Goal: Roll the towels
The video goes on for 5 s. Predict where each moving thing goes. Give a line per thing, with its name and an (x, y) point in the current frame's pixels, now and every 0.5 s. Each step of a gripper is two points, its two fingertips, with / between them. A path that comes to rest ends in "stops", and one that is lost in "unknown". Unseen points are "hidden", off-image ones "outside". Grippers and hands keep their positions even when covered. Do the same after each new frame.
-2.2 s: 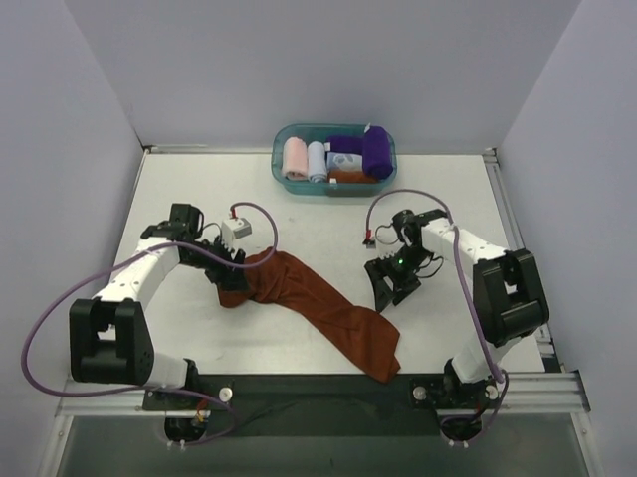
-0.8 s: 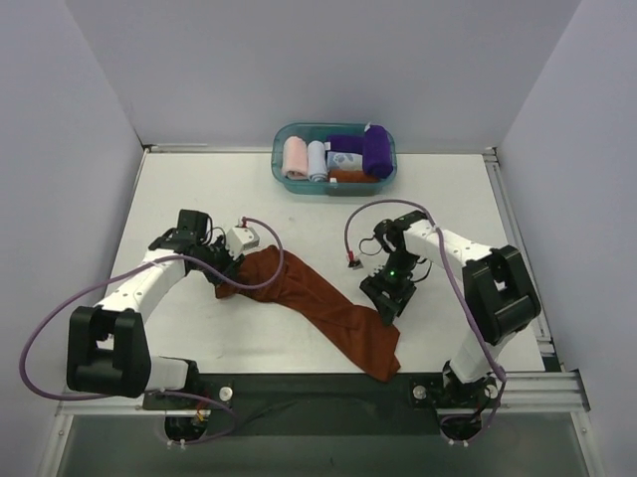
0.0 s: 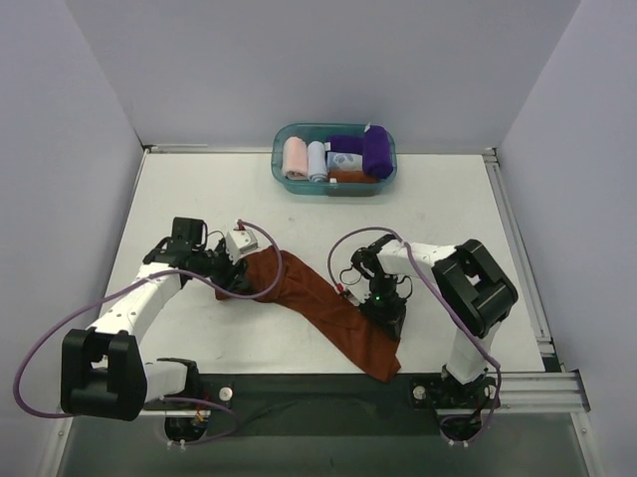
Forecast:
brown towel: (318, 306) (321, 305) (320, 296) (336, 277) (333, 240) (327, 216) (321, 193) (309, 214) (305, 314) (304, 325) (306, 322)
robot's left gripper: (243, 271)/(249, 283) (250, 271)/(256, 283) (225, 244)/(225, 244) (193, 231)/(193, 231) (181, 214)/(181, 214) (162, 213)/(162, 213) (176, 180)/(176, 180) (186, 221)/(186, 221) (169, 268)/(193, 277) (186, 270)/(193, 273) (192, 279)/(198, 280)
robot's right gripper: (395, 338)/(396, 336) (394, 329)/(396, 327) (410, 305)/(412, 303) (445, 289)/(447, 288) (466, 226)/(469, 224) (476, 249)/(479, 247) (462, 186)/(465, 184) (446, 241)/(448, 239) (445, 313)/(455, 276) (421, 283)/(435, 269) (417, 284)/(422, 281)

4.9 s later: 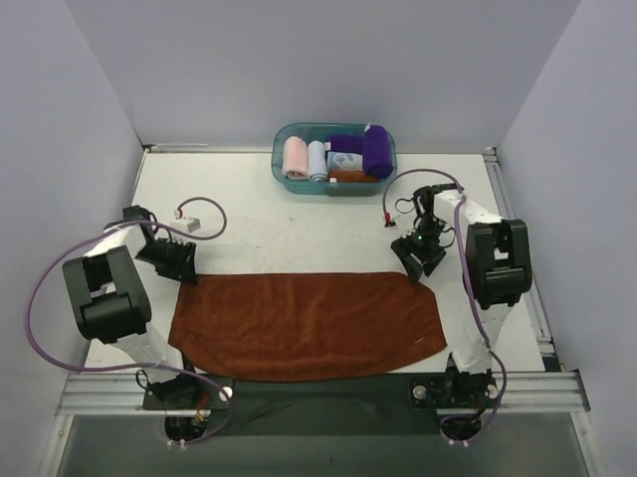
brown towel: (304, 325) (311, 312) (317, 290) (317, 287) (317, 287) (318, 285) (322, 277) (323, 272) stops
robot's left gripper: (188, 280)/(197, 282) (208, 259)/(209, 259) (214, 246)/(215, 247) (217, 247)/(218, 247) (217, 247)/(218, 247) (217, 247)/(217, 247) (217, 242)/(217, 242) (217, 240)/(217, 240) (211, 235)/(219, 237) (205, 223)/(214, 226) (209, 227)/(217, 230)
robot's right gripper: (414, 284)/(426, 276) (433, 267)/(435, 267) (411, 300)/(418, 290) (416, 282)/(424, 277) (412, 288)/(421, 283) (420, 278)/(422, 277) (435, 239)/(437, 238) (433, 241)/(435, 240) (434, 239)/(436, 238) (439, 229)/(441, 228) (440, 225)/(442, 224)

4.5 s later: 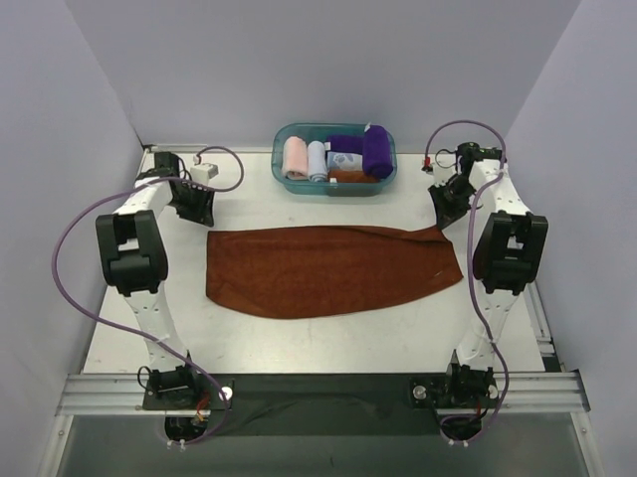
brown towel: (323, 269) (323, 269) (323, 269) (323, 269) (292, 260) (263, 255) (265, 259) (265, 259) (265, 259) (265, 259) (274, 258)
robot's left gripper: (204, 222)/(213, 224) (209, 227)/(217, 230) (208, 233)/(214, 234) (214, 234)/(215, 234) (196, 208)/(196, 208) (165, 218)/(165, 218) (175, 233)/(175, 233) stops
robot's right gripper: (439, 229)/(441, 228) (440, 225)/(442, 224) (440, 223)/(442, 222) (440, 222)/(442, 221) (451, 212)/(453, 211) (454, 244)/(469, 236) (383, 240)/(399, 233) (363, 238)/(373, 236) (357, 248)/(366, 246) (358, 257)/(364, 256) (365, 250)/(367, 249)

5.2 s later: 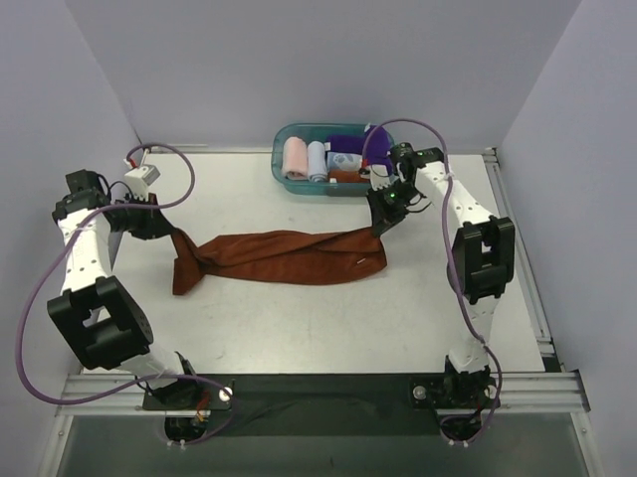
brown towel: (279, 257) (276, 257) (276, 257) (282, 257) (295, 257) (295, 263) (307, 298) (322, 306) (321, 287) (314, 266) (315, 257)
robot's left gripper: (175, 229)/(175, 229) (176, 230)/(176, 230) (178, 231)/(178, 231) (178, 231)/(178, 231) (162, 213)/(162, 213) (143, 228)/(143, 228) (130, 228)/(130, 228) (187, 255)/(187, 255) (197, 239)/(197, 239) (198, 218)/(198, 218) (195, 206)/(206, 206)
robot's right gripper: (373, 236)/(375, 236) (375, 257)/(380, 256) (376, 257)/(381, 255) (377, 255)/(379, 254) (414, 213)/(416, 212) (466, 236)/(469, 235) (466, 265)/(469, 264) (449, 250)/(451, 249) (436, 234)/(438, 234) (427, 226)/(430, 226) (422, 222)/(441, 217)

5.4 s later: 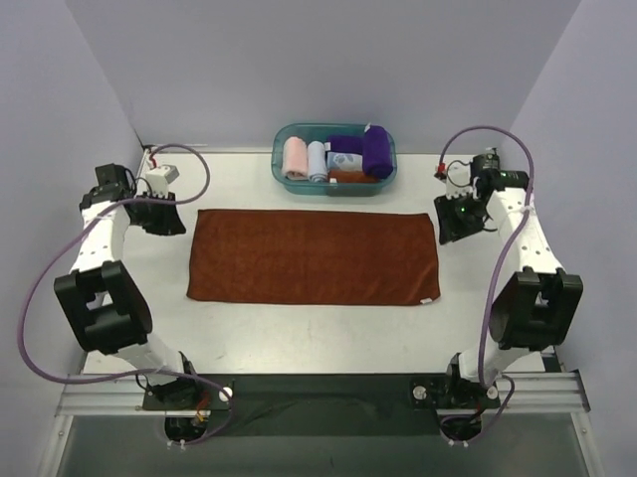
robot's left gripper: (184, 230)/(186, 230) (196, 284)/(196, 284) (194, 290)/(194, 290) (191, 293)/(191, 293) (182, 297)/(182, 297) (182, 286)/(182, 286) (186, 290)/(186, 290) (186, 297)/(186, 297) (181, 226)/(190, 228) (197, 210)/(206, 212) (200, 212)/(210, 213)
robot's right gripper: (440, 243)/(450, 240) (427, 292)/(431, 291) (426, 298)/(430, 296) (431, 299)/(435, 298) (431, 304)/(439, 300) (427, 283)/(437, 279) (436, 311)/(441, 309) (436, 314)/(448, 309) (435, 231)/(450, 228) (426, 225)/(438, 224) (427, 224)/(436, 223)

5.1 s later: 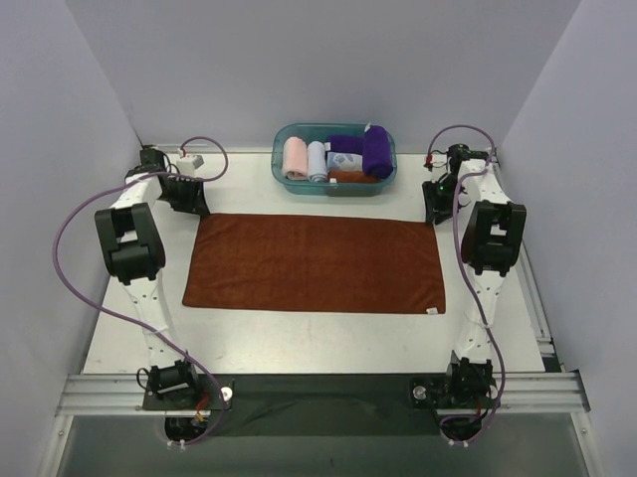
brown towel: (315, 263) (315, 263) (315, 262) (316, 258) (315, 271) (315, 278) (315, 279) (316, 281) stops
robot's left gripper: (200, 212)/(209, 213) (206, 214)/(206, 215) (203, 207)/(203, 207) (193, 205)/(193, 205) (178, 240)/(178, 240) (187, 273)/(187, 273) (181, 265)/(181, 265) (192, 295)/(192, 295) (187, 286)/(187, 286) (182, 287)/(182, 287) (187, 306)/(187, 306)
robot's right gripper: (427, 224)/(435, 223) (428, 223)/(431, 223) (431, 217)/(433, 217) (438, 213)/(441, 212) (443, 252)/(445, 251) (442, 274)/(444, 274) (449, 268)/(452, 267) (444, 299)/(447, 298) (446, 290)/(448, 289) (452, 284)/(454, 284) (449, 298)/(451, 297)

